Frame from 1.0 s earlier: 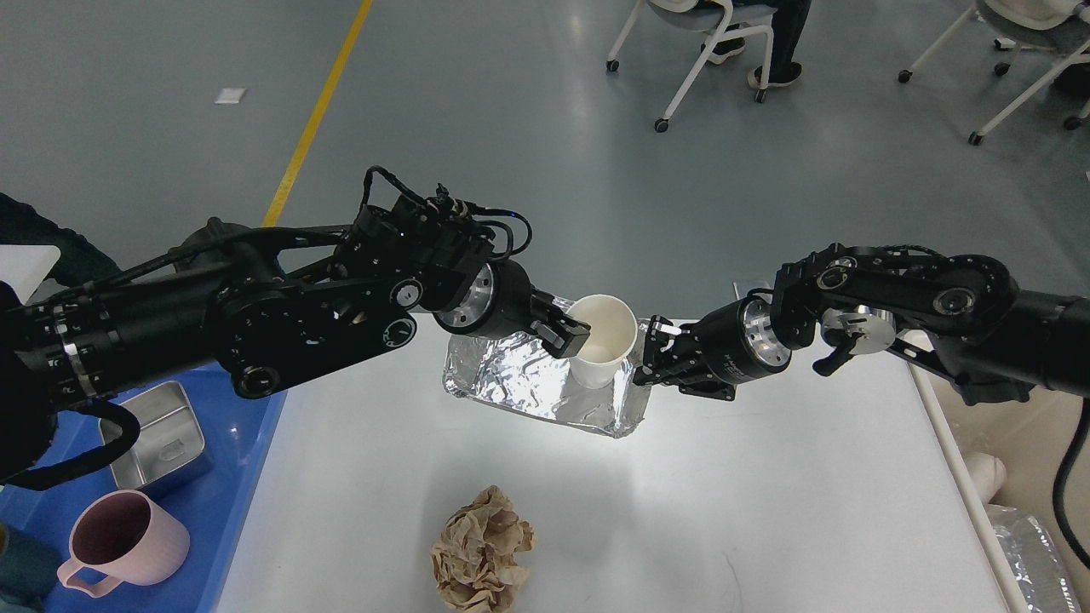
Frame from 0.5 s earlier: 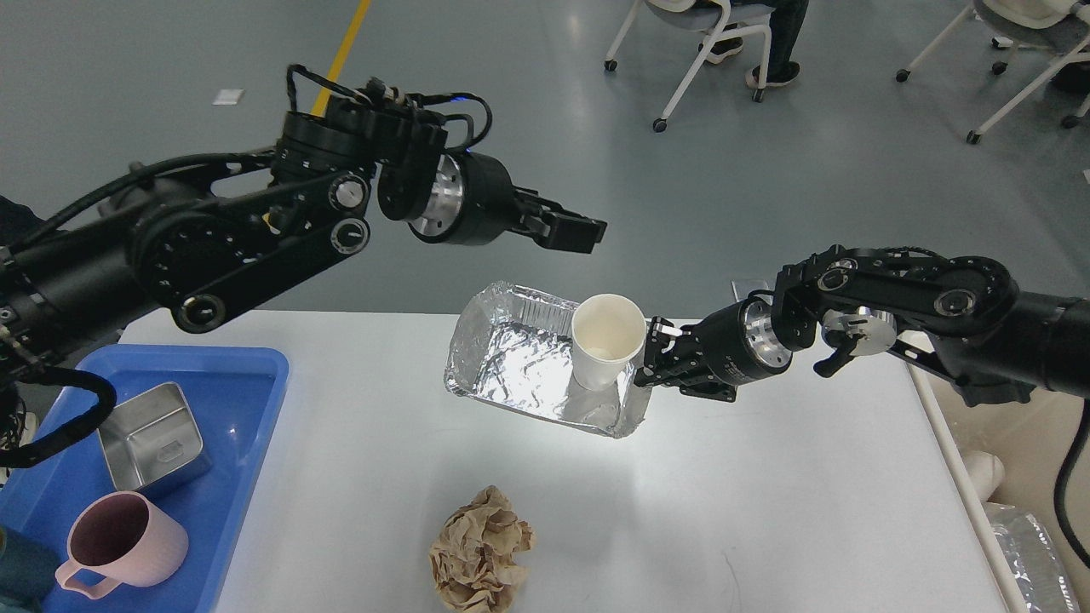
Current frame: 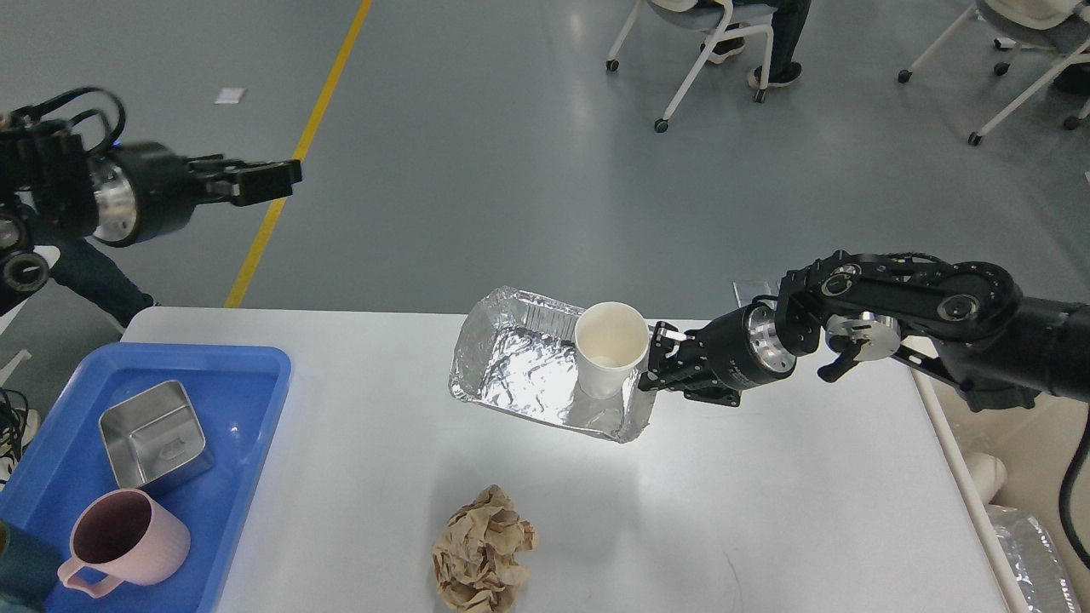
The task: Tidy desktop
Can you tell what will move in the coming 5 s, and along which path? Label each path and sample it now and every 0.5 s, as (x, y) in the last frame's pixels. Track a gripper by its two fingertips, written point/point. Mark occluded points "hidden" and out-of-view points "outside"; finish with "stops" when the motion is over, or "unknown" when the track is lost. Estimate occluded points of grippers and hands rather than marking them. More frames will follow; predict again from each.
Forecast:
crumpled brown paper: (482, 550) (482, 550) (482, 550) (483, 550) (493, 550) (529, 551) (541, 558) (557, 557) (601, 520) (663, 353) (628, 262)
robot's left gripper: (289, 159)/(218, 155) (183, 336)/(107, 339) (241, 378)/(174, 375) (400, 456)/(345, 447) (460, 519)/(408, 499) (520, 526)/(470, 502) (522, 548)/(512, 543) (537, 560)/(537, 560) (572, 513)/(572, 512) (641, 313)/(640, 312) (605, 256)/(603, 256)

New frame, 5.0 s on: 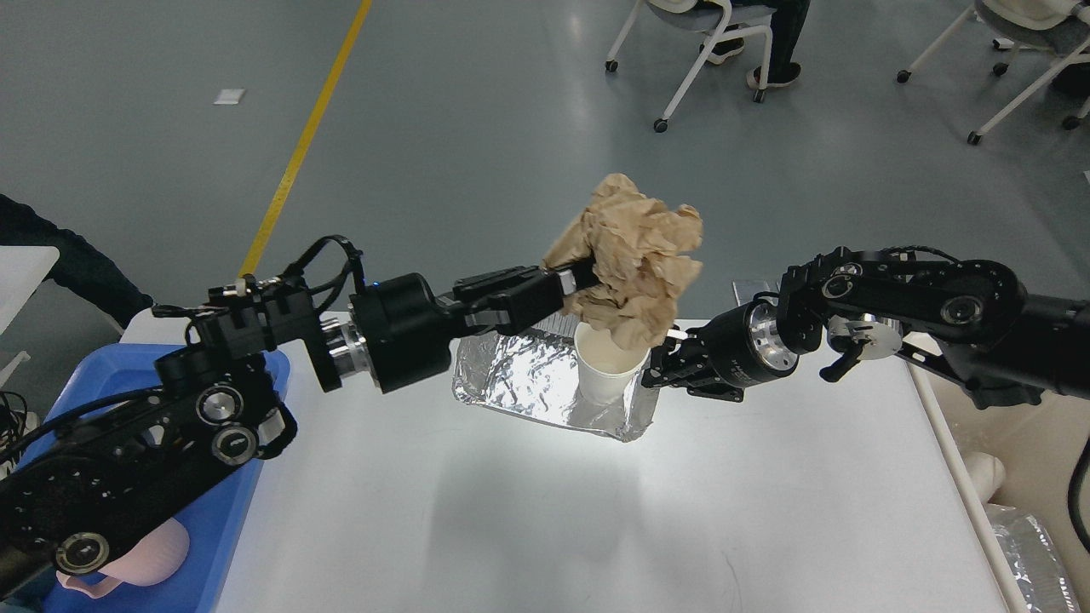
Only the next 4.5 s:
aluminium foil tray: (555, 364) (551, 368) (549, 369) (547, 371) (550, 370) (594, 353) (775, 337) (1006, 402) (1063, 437) (1036, 533)
white paper cup: (610, 354) (604, 356) (600, 358) (595, 359) (593, 360) (630, 351) (796, 340) (1007, 407) (1087, 412) hidden
crumpled brown paper: (627, 261) (460, 249) (447, 311) (483, 341) (511, 361) (552, 337) (739, 308) (977, 362) (1073, 370) hidden
robot's left gripper: (598, 252)/(596, 251) (411, 255)/(408, 255) (434, 306)/(421, 308) (467, 309)/(425, 319) (470, 280)/(428, 297) (273, 139)/(304, 209) (199, 197)/(265, 250) (228, 219)/(299, 260) stops
robot's right gripper: (642, 379)/(642, 379) (639, 383)/(639, 383) (634, 383)/(634, 383) (632, 380)/(632, 380) (633, 380)/(633, 380) (657, 366)/(657, 366) (864, 373)/(864, 373) (1081, 464)/(1081, 464) outside outside

